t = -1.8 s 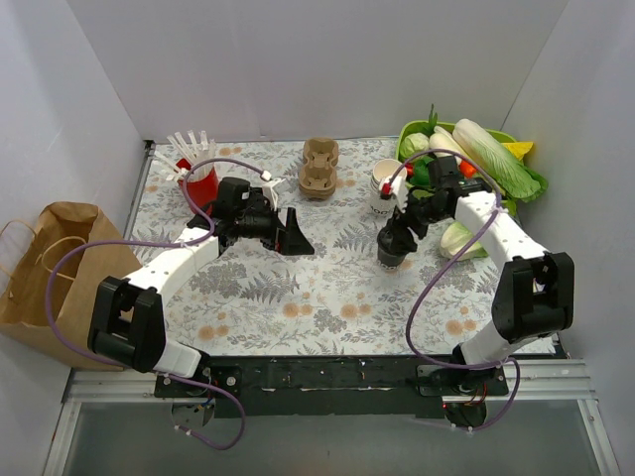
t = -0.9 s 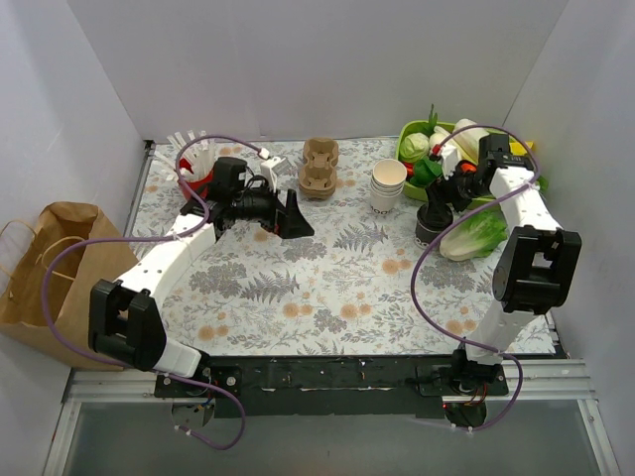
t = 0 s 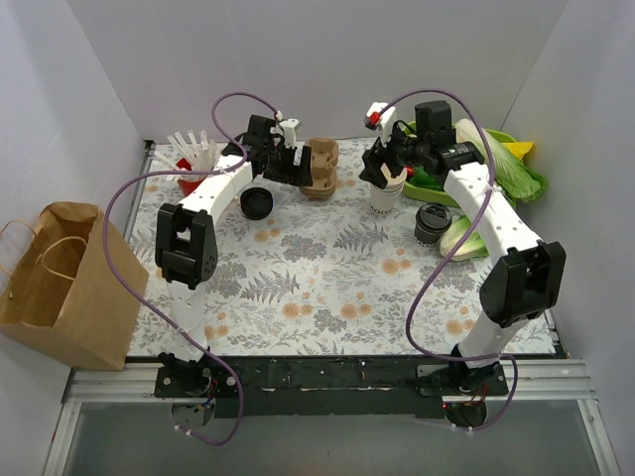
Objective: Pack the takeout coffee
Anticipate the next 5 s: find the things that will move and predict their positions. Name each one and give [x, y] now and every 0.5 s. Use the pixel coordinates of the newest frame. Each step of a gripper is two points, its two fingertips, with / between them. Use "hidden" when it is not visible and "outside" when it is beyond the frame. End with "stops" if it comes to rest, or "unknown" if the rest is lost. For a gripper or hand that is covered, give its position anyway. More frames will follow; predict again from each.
cardboard cup carrier: [319, 166] [319, 166] [319, 166] [319, 166] [319, 166] [316, 175] [314, 179] [313, 181] [313, 181] [317, 190] [323, 203]
cardboard cup carrier: [319, 171] [319, 171] [319, 171] [319, 171] [319, 171] [316, 181] [314, 184] [314, 186] [314, 186] [317, 195] [323, 209]
robot's left gripper: [290, 179]/[313, 184] [301, 172]/[310, 192] [298, 163]/[313, 174] [294, 173]/[310, 176] [297, 181]/[307, 182] [295, 195]/[303, 196] [287, 214]/[307, 216] [261, 157]/[289, 159] [235, 149]/[269, 154] [232, 160]/[266, 166] [228, 167]/[263, 172]
robot's right gripper: [360, 175]/[375, 151] [358, 181]/[372, 159] [357, 192]/[370, 172] [357, 192]/[371, 172] [358, 194]/[371, 174] [359, 200]/[372, 181] [354, 203]/[367, 184] [325, 192]/[344, 176] [315, 188]/[337, 175] [323, 214]/[343, 202] [337, 220]/[355, 205]

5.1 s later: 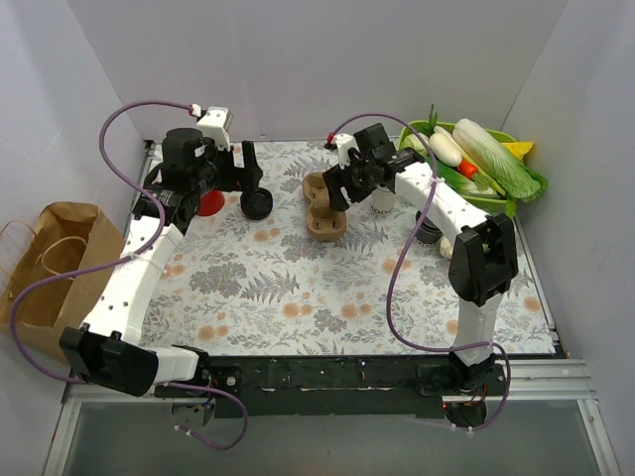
cardboard cup carrier: [323, 203] [323, 203] [323, 203] [323, 203] [322, 203] [321, 202] [319, 187] [334, 196] [401, 258] [432, 295] [436, 308]
robot's left gripper: [227, 167]/[262, 171] [227, 174]/[262, 179] [221, 177]/[256, 181] [222, 181]/[256, 185] [221, 184]/[255, 187] [222, 185]/[256, 187] [224, 184]/[258, 187] [227, 189]/[260, 192] [236, 183]/[268, 187] [246, 181]/[275, 186] [222, 148]/[257, 160]
robot's right gripper: [331, 209]/[349, 196] [317, 201]/[332, 196] [314, 202]/[330, 198] [315, 205]/[330, 201] [316, 204]/[329, 200] [318, 202]/[329, 198] [319, 189]/[328, 185] [323, 185]/[330, 177] [407, 278]/[412, 267] [432, 310]/[440, 281] [365, 262]/[365, 262]

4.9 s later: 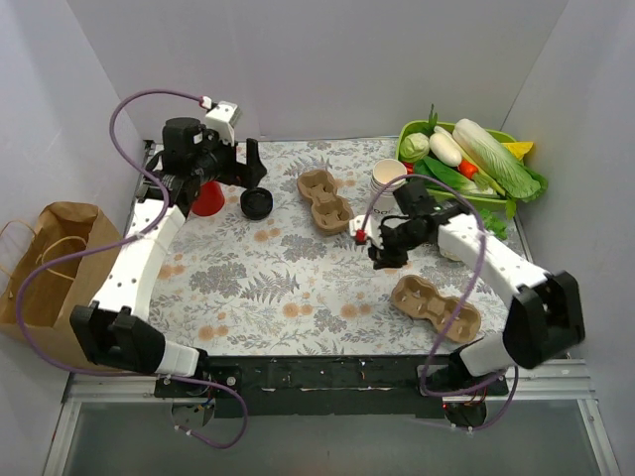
cardboard cup carrier: [324, 202] [317, 189] [310, 178] stops
brown paper bag: [71, 285] [71, 285] [71, 285] [71, 285] [71, 285] [134, 265] [197, 246] [231, 249] [265, 251] [288, 253] [288, 253]
robot's left gripper: [234, 160]/[266, 170] [158, 131]/[207, 146] [124, 175]/[173, 189] [85, 228]/[133, 238] [82, 228]/[108, 232] [131, 235]/[133, 235] [225, 230]/[226, 231] [295, 229]/[295, 230] [341, 212]/[352, 236] [345, 174]/[358, 207] [340, 172]/[356, 205]
robot's right gripper: [374, 266]/[373, 260] [333, 213]/[333, 213] [330, 219]/[332, 212] [337, 232]/[340, 223] [343, 241]/[346, 232] [351, 240]/[354, 230] [354, 221]/[357, 212] [388, 240]/[393, 230] [432, 298]/[441, 274] [438, 324]/[448, 301] [436, 318]/[446, 297]

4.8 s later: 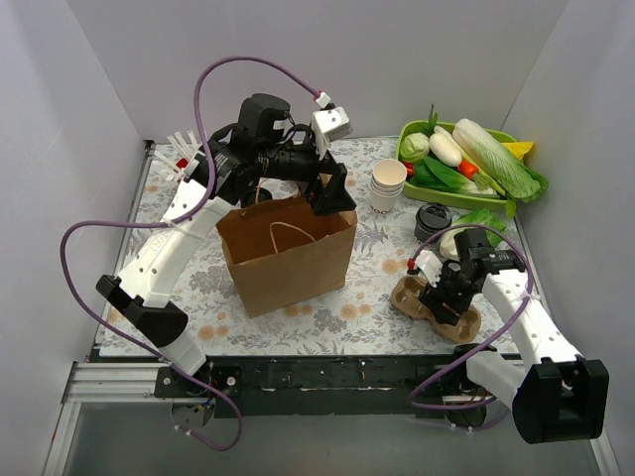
cardboard cup carrier: [436, 308] [435, 309] [433, 309] [433, 309] [432, 309] [432, 309] [430, 310] [430, 310] [428, 287] [400, 162] [325, 166]
robot's left gripper: [341, 173]/[357, 206] [339, 170]/[356, 203] [338, 170]/[355, 203] [336, 175]/[353, 207] [333, 173]/[351, 206] [333, 174]/[351, 206] [332, 173]/[350, 206] [329, 173]/[347, 206] [323, 171]/[343, 202] [210, 116]/[245, 124] [185, 179]/[221, 176]
robot's right gripper: [437, 320]/[447, 299] [436, 314]/[445, 295] [432, 313]/[443, 296] [430, 305]/[442, 290] [432, 313]/[440, 301] [431, 315]/[438, 303] [428, 316]/[435, 303] [428, 317]/[434, 303] [432, 303]/[437, 292] [404, 172]/[412, 159] [331, 171]/[332, 157]

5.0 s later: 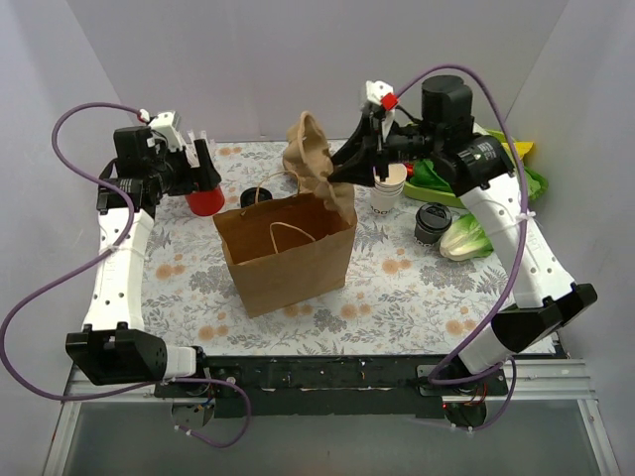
cardboard cup carrier: [320, 167] [302, 191] [292, 198] [298, 213] [315, 228] [338, 236] [358, 244] [367, 258] [373, 262] hidden hidden
brown paper bag: [288, 253] [289, 255] [291, 257] [290, 257] [308, 256] [340, 256] [368, 255] [372, 259] [373, 259] stops
robot's left gripper: [182, 181]/[218, 176] [187, 236]/[220, 228] [203, 247]/[233, 241] [205, 244]/[234, 238] [217, 227]/[242, 220] [231, 204]/[251, 195] [233, 203]/[252, 194] [234, 205]/[253, 196] [234, 205]/[253, 196] [233, 207]/[253, 198] [238, 205]/[255, 197]
robot's right gripper: [328, 175]/[328, 161] [306, 212]/[303, 198] [299, 205]/[296, 190] [303, 226]/[299, 212] [327, 236]/[324, 222] [376, 252]/[373, 238] [362, 257]/[361, 244] [371, 272]/[369, 260] [380, 279]/[379, 267] [380, 273]/[379, 260] [377, 261]/[376, 248]

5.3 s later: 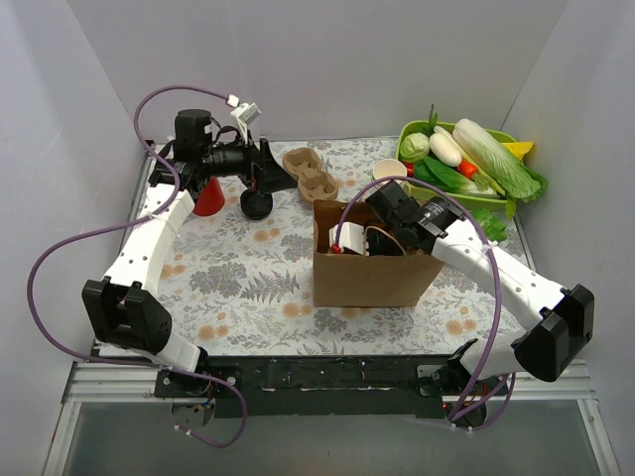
brown paper bag: [376, 253] [378, 254] [380, 255] [382, 258] [380, 255] [379, 254] [380, 254] [378, 250] [360, 247] [346, 249] [344, 251]
robot's left gripper: [281, 172]/[297, 181] [275, 172]/[294, 181] [274, 177]/[293, 185] [273, 180]/[293, 188] [274, 178]/[292, 187] [314, 172]/[326, 192] [337, 184]/[347, 206] [341, 191]/[344, 200] [322, 206]/[323, 208] [311, 207]/[311, 208] [308, 202]/[310, 209]
robot's right gripper: [378, 265]/[376, 252] [385, 280]/[383, 268] [383, 285]/[381, 274] [385, 287]/[383, 275] [382, 285]/[380, 253] [369, 255]/[372, 217] [399, 218]/[419, 176] [415, 184]/[447, 156] [392, 214]/[409, 177] [360, 225]/[363, 189] [358, 208]/[358, 206]

